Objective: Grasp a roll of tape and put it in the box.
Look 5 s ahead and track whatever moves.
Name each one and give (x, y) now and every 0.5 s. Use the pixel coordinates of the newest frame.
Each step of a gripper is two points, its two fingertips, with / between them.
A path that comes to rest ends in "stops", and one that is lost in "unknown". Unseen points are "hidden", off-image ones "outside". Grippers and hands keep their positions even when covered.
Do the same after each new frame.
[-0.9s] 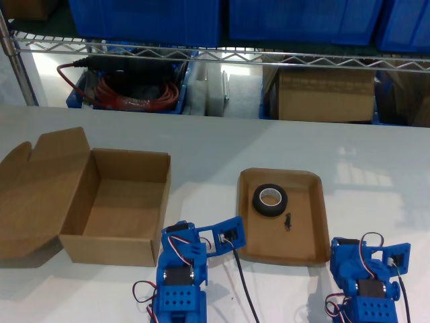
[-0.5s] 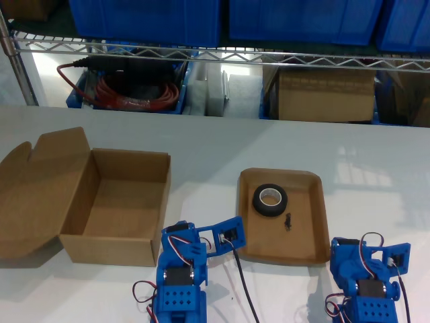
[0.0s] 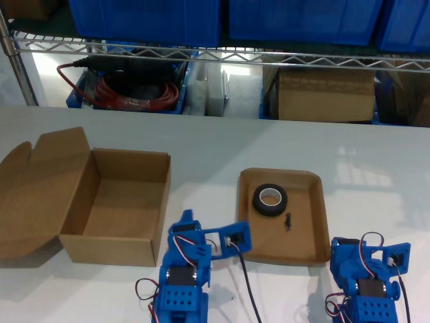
black tape roll: (270, 200) (270, 200) (270, 200) (270, 200) (270, 201) (244, 172) (161, 159) (115, 180) (113, 208) (112, 213) (112, 213)
left gripper: (190, 211)/(185, 211) (242, 187)/(227, 182) (270, 201)/(252, 188) (270, 201)/(255, 191) (269, 201)/(259, 195) (243, 173)/(235, 169) (161, 159)/(152, 160) (130, 166)/(118, 169) (150, 172)/(135, 175) (184, 211)/(176, 212) (185, 225)/(180, 225)

